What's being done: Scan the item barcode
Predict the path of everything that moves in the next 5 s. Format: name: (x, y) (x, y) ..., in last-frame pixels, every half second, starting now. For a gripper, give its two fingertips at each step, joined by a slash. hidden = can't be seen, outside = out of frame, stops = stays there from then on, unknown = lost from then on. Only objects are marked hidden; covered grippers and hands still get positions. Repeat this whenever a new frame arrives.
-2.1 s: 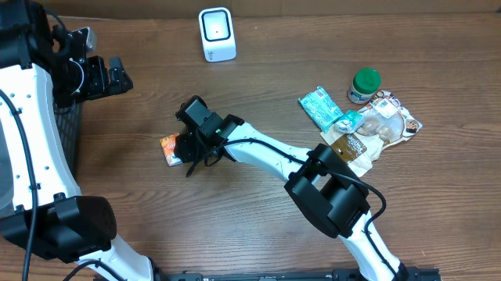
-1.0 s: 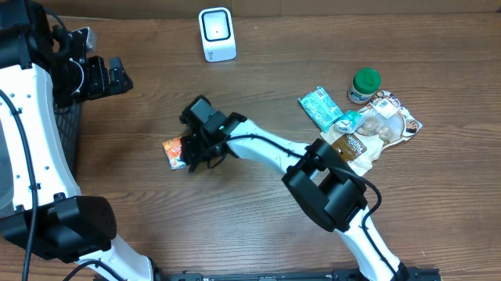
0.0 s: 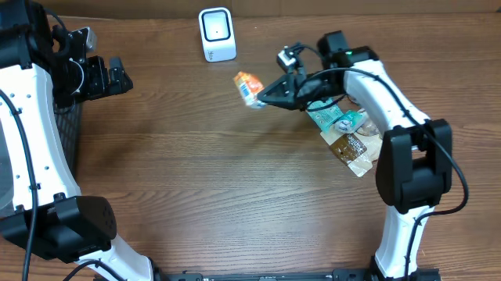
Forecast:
small orange and white packet: (250, 90) (287, 74) (299, 69) (290, 77) (275, 83) (271, 73) hidden (214, 13) (212, 17) hidden (319, 44)
robot's right gripper: (261, 99)/(261, 99) (296, 85)/(296, 85) (305, 81)/(305, 81) (303, 81)/(303, 81) (276, 114)/(276, 114) (266, 34)/(266, 34) outside (225, 23)/(225, 23) (224, 23)/(224, 22) (226, 31)/(226, 31) (285, 37)/(286, 37)

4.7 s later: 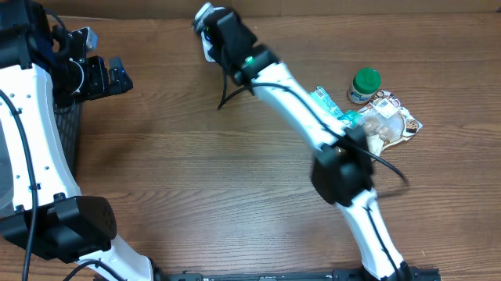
small orange and white packet: hidden (319, 44) (353, 95) (364, 114) (368, 133) stops
robot's right gripper: (229, 35)/(230, 34) (330, 61)/(330, 61) (357, 100)/(357, 100) (374, 123)/(374, 123) (362, 128)/(381, 138) (353, 128)/(376, 137) (353, 135)/(400, 145) (368, 158)/(416, 166) (367, 131)/(416, 135) (376, 135)/(421, 137) (357, 154)/(397, 151)

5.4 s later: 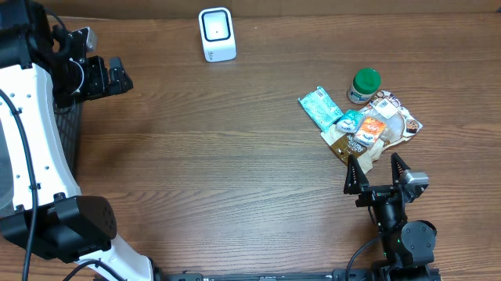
robot's left gripper: (93, 96)/(132, 85) (93, 96)/(132, 85) (93, 96)/(132, 85) (93, 96)/(132, 85) (97, 87)/(141, 81) (116, 97)/(169, 107) (109, 92)/(167, 109) (136, 124)/(185, 142) (136, 154)/(180, 163) (134, 161)/(177, 168) (134, 161)/(177, 168)

